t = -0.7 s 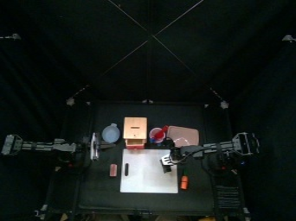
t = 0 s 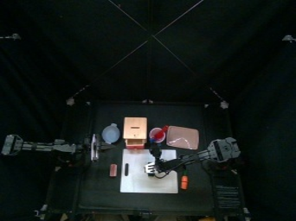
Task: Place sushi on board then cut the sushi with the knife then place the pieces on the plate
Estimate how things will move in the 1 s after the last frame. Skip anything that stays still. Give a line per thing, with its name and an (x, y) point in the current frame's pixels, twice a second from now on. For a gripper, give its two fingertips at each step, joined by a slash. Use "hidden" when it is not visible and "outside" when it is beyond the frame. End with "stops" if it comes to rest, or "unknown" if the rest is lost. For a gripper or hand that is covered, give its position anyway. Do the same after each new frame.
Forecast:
right gripper: (148, 171)/(154, 171) (177, 151)/(185, 146) (167, 131)/(174, 135)

